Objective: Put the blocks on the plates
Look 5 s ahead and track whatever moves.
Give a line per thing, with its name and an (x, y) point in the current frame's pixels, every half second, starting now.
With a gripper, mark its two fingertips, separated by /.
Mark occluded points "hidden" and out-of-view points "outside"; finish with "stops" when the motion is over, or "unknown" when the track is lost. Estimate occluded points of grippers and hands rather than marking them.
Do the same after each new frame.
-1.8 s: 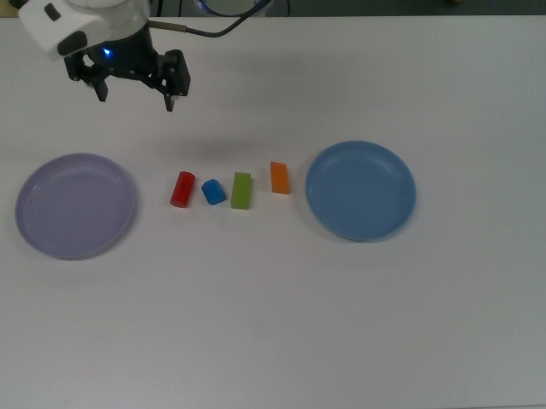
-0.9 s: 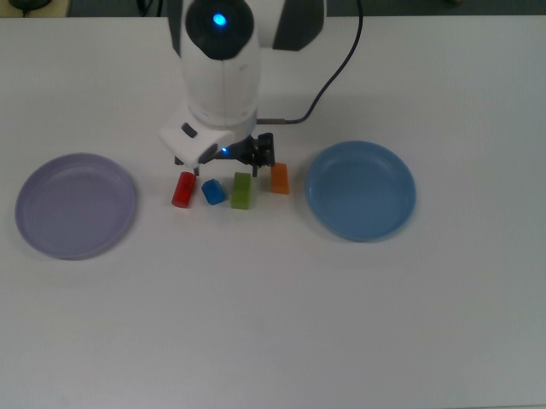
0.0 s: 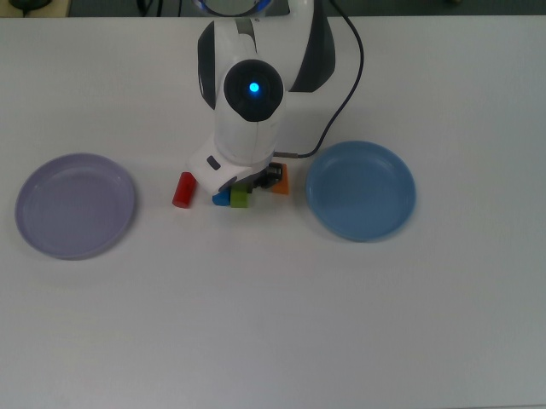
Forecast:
red cylinder block: (185, 190) (172, 187) (169, 186) (172, 186) (180, 188) stops
blue cube block: (222, 195) (197, 204) stops
green rectangular block: (240, 190) (238, 190) (236, 189) (276, 182) (331, 182) (332, 192) stops
orange block: (280, 178) (280, 178) (280, 178) (280, 178) (280, 178) (280, 178) (280, 178) (276, 180) (271, 180) (316, 174) (355, 182)
gripper: (227, 187)/(250, 190) (218, 186)/(253, 190) (225, 189)/(242, 190) (265, 176)/(283, 176) (322, 180)/(338, 178) (304, 181)/(341, 178) (256, 170)/(304, 167) (253, 173)/(287, 171) (256, 174)/(273, 173) (304, 165)/(321, 163) (346, 174)/(363, 172)

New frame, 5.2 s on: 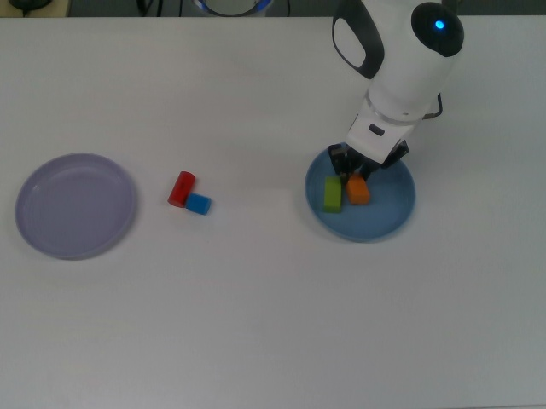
red cylinder block: (182, 189) (183, 189) (183, 189) (183, 189) (185, 191) (165, 180) (146, 173) (141, 171) stops
blue cube block: (199, 204) (199, 204) (199, 204) (199, 204) (199, 204) (194, 206) (188, 206) (154, 200) (97, 200) (82, 216) (83, 221)
gripper: (345, 180)/(362, 178) (310, 186)/(350, 184) (198, 192)/(248, 203) (166, 196)/(211, 209) (170, 197)/(210, 209) (178, 203)/(204, 211) (183, 205)/(203, 211) (149, 199)/(170, 206) (77, 205)/(97, 213) (70, 207)/(102, 219) (87, 165)/(137, 175)

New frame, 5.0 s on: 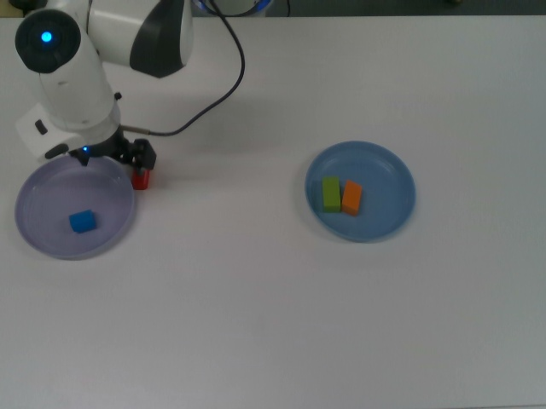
red cylinder block: (142, 171) (142, 171) (142, 171) (142, 171) (151, 177) (131, 176) (95, 194) (78, 210) stops
blue cube block: (83, 222) (83, 222) (83, 222) (83, 222) (83, 222) (83, 222) (83, 222) (57, 233) stops
gripper: (89, 161)/(139, 170) (112, 136)/(159, 141) (130, 154)/(161, 156) (135, 161)/(159, 163) (145, 167)/(162, 168) (127, 166)/(146, 168) (91, 183)/(110, 185) (70, 194)/(104, 200) (90, 181)/(142, 188) (161, 163)/(216, 172) (153, 117)/(214, 128)

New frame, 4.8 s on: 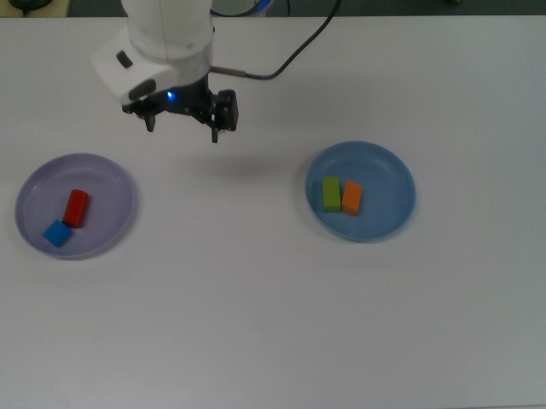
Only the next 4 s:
gripper: (154, 127)/(213, 138) (163, 112)/(226, 122) (162, 90)/(225, 100) (157, 34)/(223, 45) (157, 29)/(223, 40) (149, 34)/(217, 39) (147, 37)/(214, 42) stops

